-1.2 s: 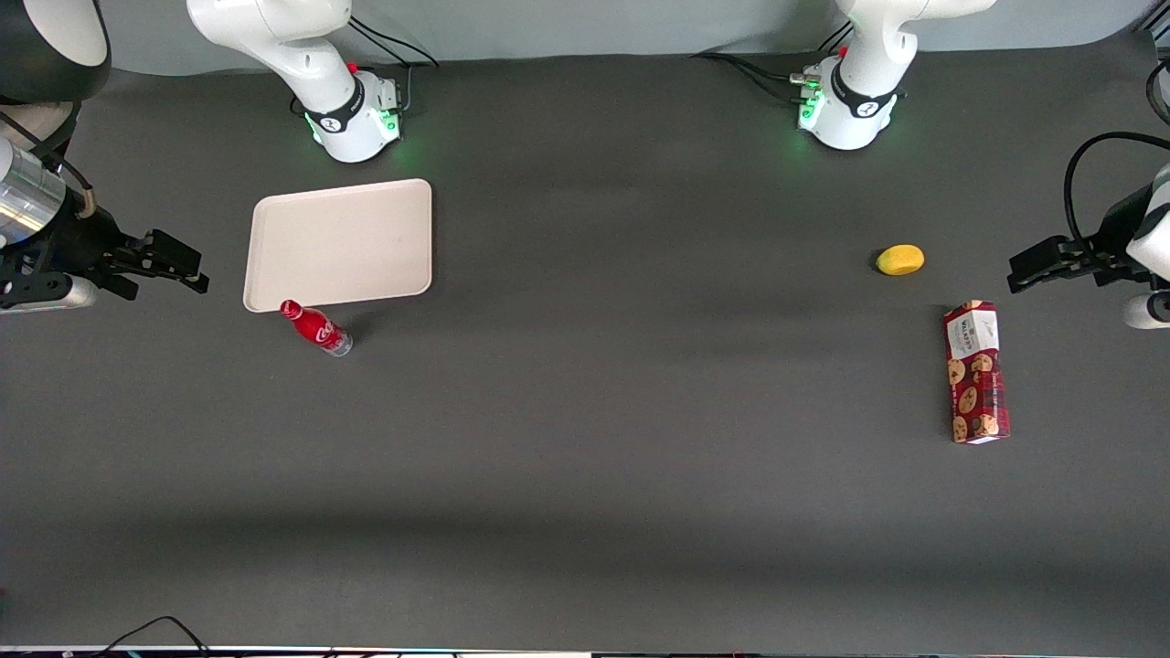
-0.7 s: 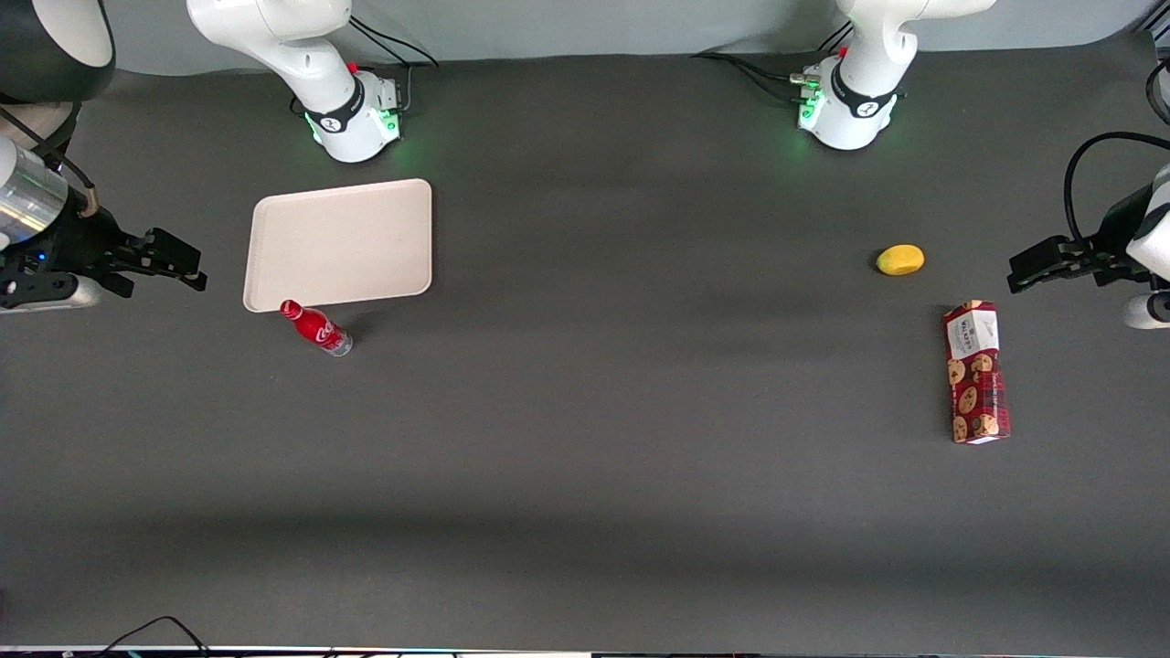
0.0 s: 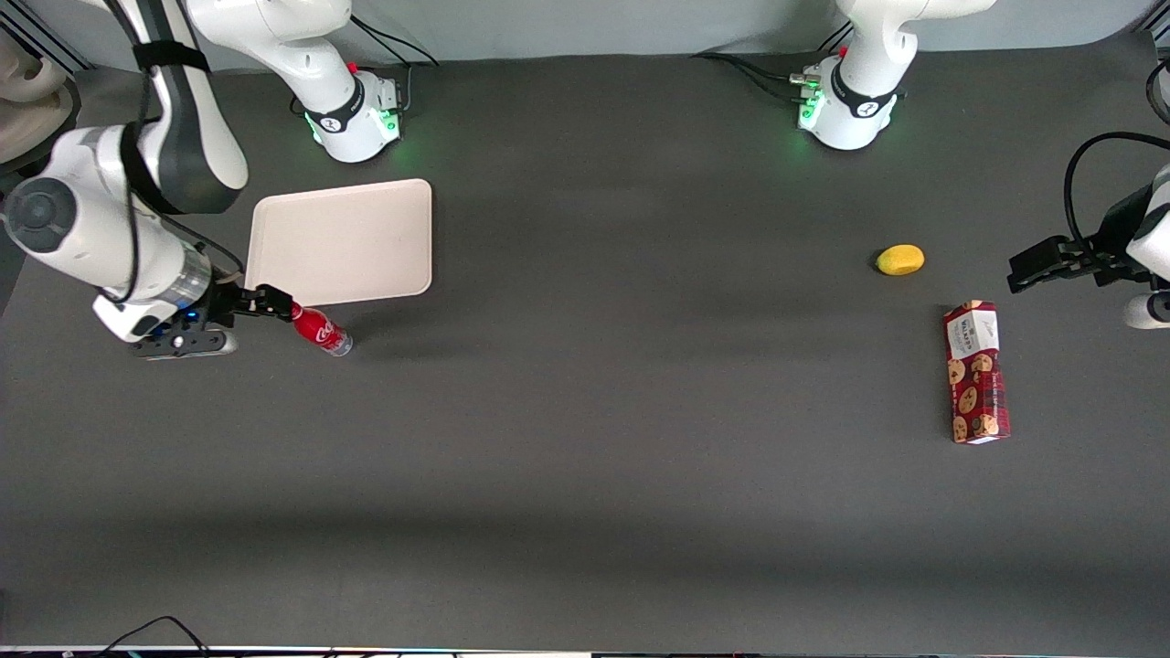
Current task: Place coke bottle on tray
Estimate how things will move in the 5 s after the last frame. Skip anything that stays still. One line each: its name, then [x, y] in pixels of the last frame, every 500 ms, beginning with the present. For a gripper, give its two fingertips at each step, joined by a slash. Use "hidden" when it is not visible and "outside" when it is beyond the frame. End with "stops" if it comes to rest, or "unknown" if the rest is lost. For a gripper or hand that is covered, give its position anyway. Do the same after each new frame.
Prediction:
red coke bottle: [318, 329] [318, 329] [318, 329] [318, 329] [313, 333] [277, 292] [226, 225] [223, 207] [232, 221] [240, 234] [247, 237]
left gripper: [292, 314]/[234, 324] [307, 311]/[252, 320] [321, 308]/[269, 317] [314, 309]/[287, 316] [300, 316]/[285, 320] [259, 273]/[243, 277] [201, 201]/[184, 206] [201, 184]/[185, 189] [212, 201]/[196, 205] [223, 216]/[207, 220] [237, 220]/[209, 227]

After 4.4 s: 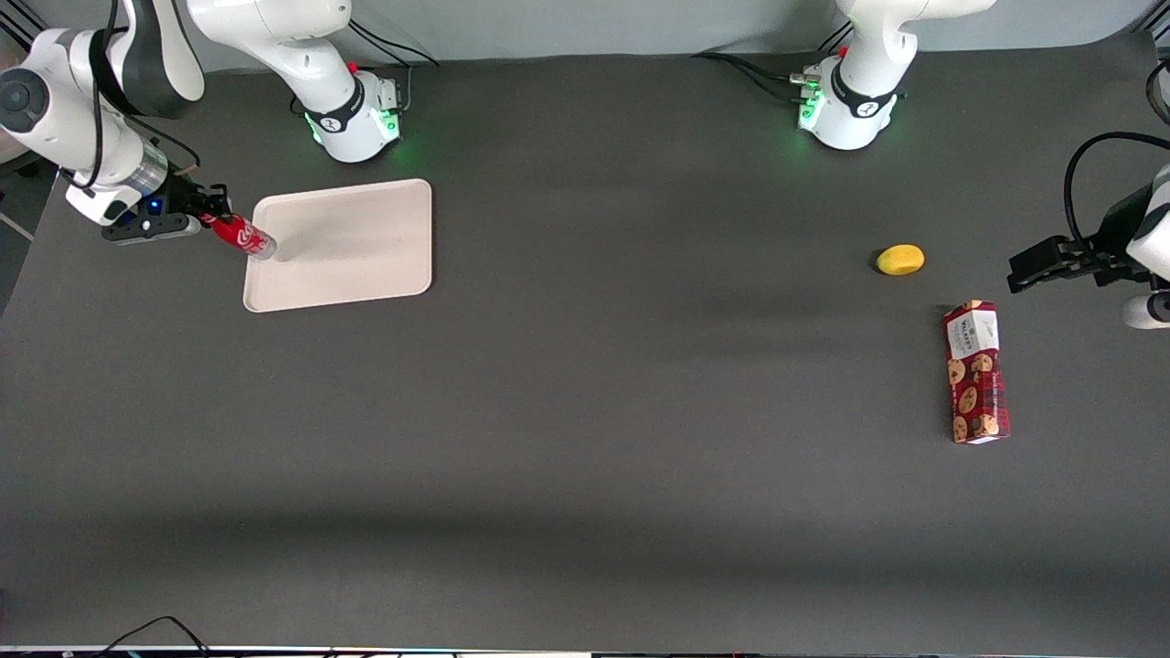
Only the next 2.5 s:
left gripper: [221, 216]/[207, 219] [235, 219]/[208, 226] [248, 223]/[210, 232] [214, 235]/[156, 245] [163, 229]/[89, 238] [152, 232]/[73, 243]

